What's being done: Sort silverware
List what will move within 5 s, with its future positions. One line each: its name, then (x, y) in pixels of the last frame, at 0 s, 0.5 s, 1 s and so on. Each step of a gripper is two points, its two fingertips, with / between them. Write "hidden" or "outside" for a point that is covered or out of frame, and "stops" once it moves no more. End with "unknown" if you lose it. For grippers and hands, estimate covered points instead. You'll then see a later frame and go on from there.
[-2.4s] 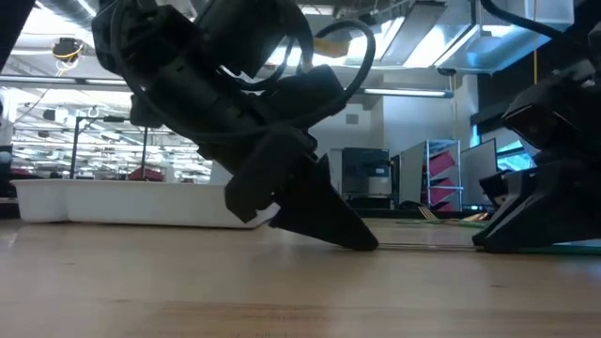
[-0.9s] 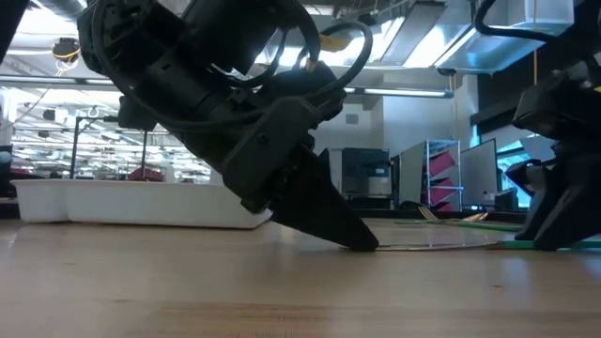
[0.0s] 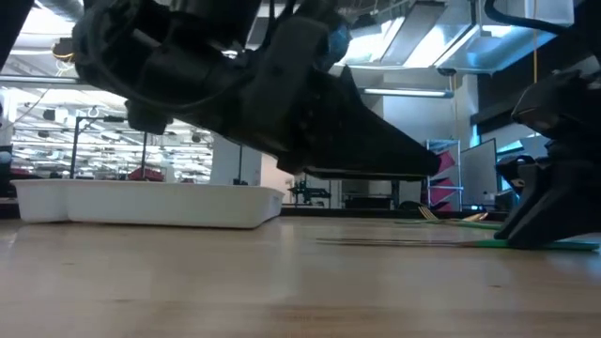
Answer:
gold knife with green handle: (458, 244) (431, 241) (424, 240) (426, 241) (430, 241) (434, 241) (441, 245) (445, 245) (447, 239) (447, 239) (421, 231)
robot's left gripper: (422, 169)/(437, 162) (422, 140)/(445, 134) (413, 125)/(435, 122) (402, 132)/(426, 129) (400, 138)/(424, 136) (361, 192)/(365, 221) (336, 251)/(337, 275) (340, 263)/(340, 274) (343, 267)/(343, 268) (340, 269)/(340, 269) (322, 224)/(322, 224)
robot's right gripper: (516, 265)/(512, 263) (482, 251)/(482, 251) (449, 154)/(443, 156) (424, 210)/(412, 209) (444, 271)/(440, 268) (456, 264)/(454, 264) (460, 245)/(457, 245) (462, 231)/(458, 232) (455, 211)/(452, 212) (443, 195)/(420, 198) (470, 282)/(464, 280)

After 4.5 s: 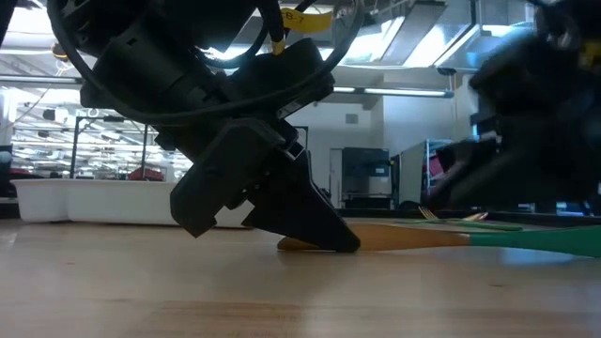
gold knife with green handle: (447, 239) (421, 231) (366, 174) (390, 54) (401, 7) (404, 7) (358, 40) (277, 96) (197, 152) (161, 179) hidden
robot's left gripper: (340, 269)/(340, 269) (322, 224)/(322, 224) (264, 58)/(260, 49) (244, 55)/(248, 45) outside outside outside outside (196, 132)/(196, 132) (184, 161)/(184, 161) (182, 186)/(182, 186)
robot's right gripper: (443, 195)/(420, 198) (470, 282)/(464, 280) (371, 177)/(370, 177) outside outside outside outside (370, 100)/(371, 105) (398, 98)/(395, 103) stops

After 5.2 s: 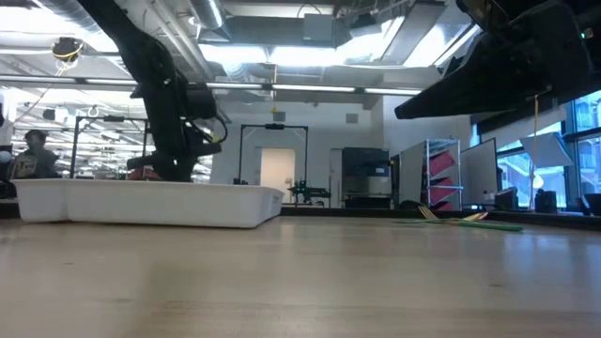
gold fork with green handle: hidden hidden hidden hidden hidden hidden hidden hidden (468, 68) (397, 4) (392, 5)
gold spoon with green handle: hidden hidden hidden hidden hidden (592, 231) (571, 233) stops
robot's left gripper: (184, 198)/(186, 198) (186, 176)/(198, 173) (261, 66)/(267, 54) (269, 97)/(279, 87) (254, 152)/(269, 149) (253, 157)/(268, 156) (253, 158)/(268, 156) (254, 151)/(269, 151) (280, 76)/(270, 58) outside (362, 18)/outside
robot's right gripper: (399, 98)/(395, 104) (423, 102)/(416, 104) outside outside outside outside (599, 224)/outside (549, 156)/(549, 157) outside outside outside

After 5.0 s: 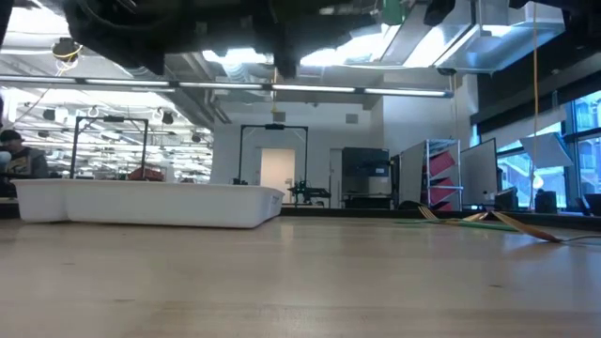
gold fork with green handle: (392, 5) (391, 5) (390, 6) (384, 18) (319, 43) (249, 97) (215, 153) hidden hidden hidden hidden
robot's left gripper: (362, 18)/outside (388, 25)/outside (398, 4)/outside (398, 26)/(398, 26) (331, 41)/(331, 41) (213, 144)/(213, 144) (197, 184)/(197, 184) (193, 198)/(197, 196) (211, 148)/(220, 140) (223, 80)/(227, 65) (200, 146)/(208, 135)
robot's right gripper: outside outside outside outside outside (464, 38)/(460, 57) (461, 51)/(459, 69) (460, 46)/(458, 65) outside/(542, 1) (580, 189)/(571, 192) (591, 227)/(582, 224)

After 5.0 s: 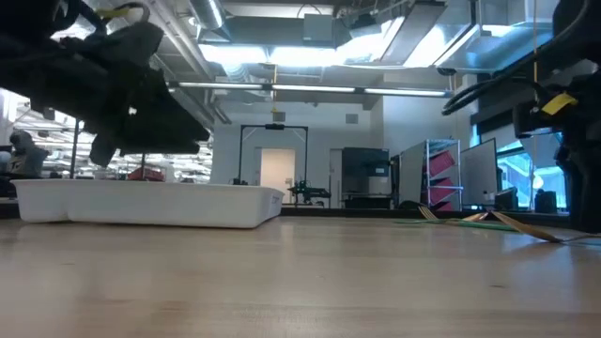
gold spoon with green handle: (567, 234) (563, 234) (518, 188) (446, 111) (389, 51) (388, 62) (387, 73) (356, 104) (257, 88) (237, 139) (222, 179)
robot's left gripper: (200, 146)/(208, 135) (199, 152)/(207, 142) (210, 169)/(218, 164) (364, 93)/(377, 87) (406, 98)/(430, 85) (414, 108)/(415, 108) (405, 145)/(406, 145) (352, 190)/(353, 190) (234, 133)/(234, 133) (201, 172)/(201, 172) (211, 196)/(212, 196)
robot's right gripper: (591, 227)/(582, 224) outside/(595, 248) (424, 151)/(425, 151) outside outside outside (367, 7)/(366, 12) outside/(419, 10) outside outside outside

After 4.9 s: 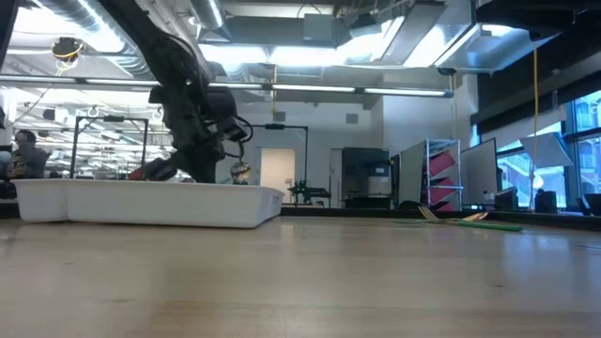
gold knife with green handle: (594, 247) (594, 247) (594, 247) (594, 247) hidden (556, 250) (511, 244) (506, 243) (495, 246) (484, 249) (486, 246)
robot's left gripper: (211, 194)/(211, 194) (211, 197)/(213, 196) (208, 199)/(221, 191) (242, 105)/(250, 97) outside (266, 51)/(275, 36) (268, 49)/(277, 34) (267, 51)/(276, 37) (270, 55)/(279, 41) (271, 58)/(281, 44) (272, 60)/(282, 47)
robot's right gripper: outside outside outside/(484, 0) outside outside (571, 259)/(566, 257) (392, 168)/(393, 168) (449, 185)/(453, 187) (442, 241)/(452, 239) (404, 145)/(402, 148) (457, 214)/(449, 214)

